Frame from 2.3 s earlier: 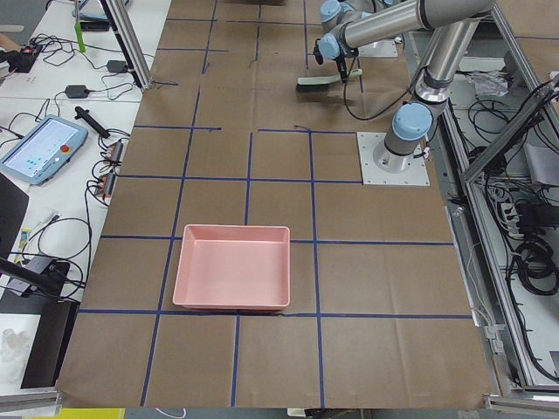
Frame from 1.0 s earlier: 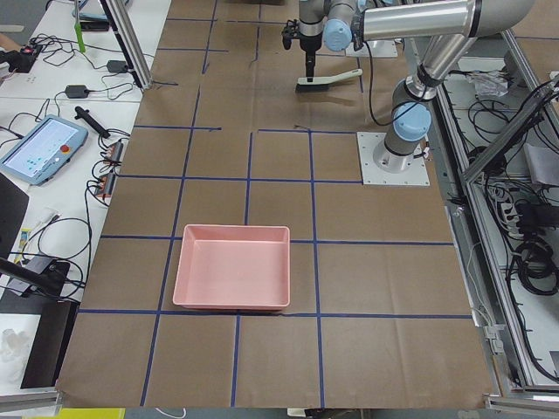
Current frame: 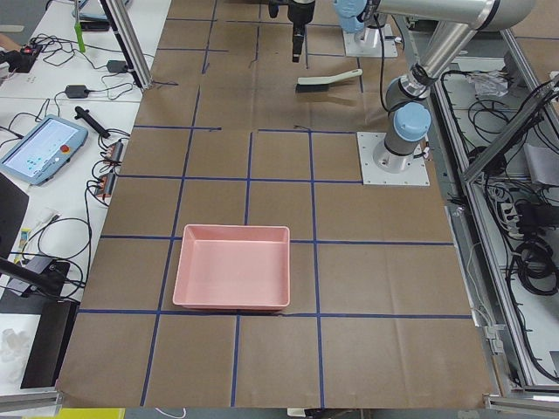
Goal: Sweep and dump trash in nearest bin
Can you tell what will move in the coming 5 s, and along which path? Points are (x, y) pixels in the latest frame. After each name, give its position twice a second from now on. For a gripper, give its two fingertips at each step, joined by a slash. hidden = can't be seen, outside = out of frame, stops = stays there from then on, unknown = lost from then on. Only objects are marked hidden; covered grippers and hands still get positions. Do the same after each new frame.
pale green dustpan: hidden hidden hidden hidden hidden hidden hidden (224, 11) (224, 35) (224, 60) (227, 77)
robot's left gripper: (295, 63)/(297, 46) (294, 63)/(297, 46) (293, 64)/(295, 47) (293, 68)/(294, 51) (293, 68)/(294, 51) (282, 65)/(284, 47) (273, 65)/(275, 47) (271, 62)/(273, 44) (273, 55)/(275, 37) (266, 57)/(268, 40) (260, 61)/(263, 44)
robot's right gripper: outside outside outside outside outside outside outside outside (249, 13)/(247, 8) (253, 50)/(252, 44) (255, 70)/(255, 65)

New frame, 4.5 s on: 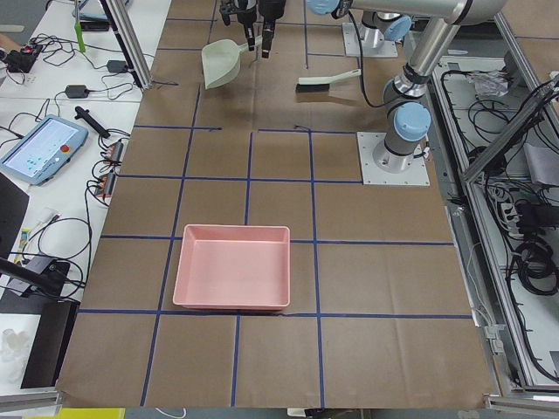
pale green dustpan: (224, 62) (227, 79) (225, 81) stops
robot's right gripper: (253, 51)/(252, 46) (255, 71)/(255, 66) (252, 74)/(252, 69) (251, 75)/(252, 70) (252, 78)/(252, 72) (250, 79)/(251, 70) (247, 75)/(248, 61) (248, 52)/(250, 38) (251, 19)/(252, 5) outside outside

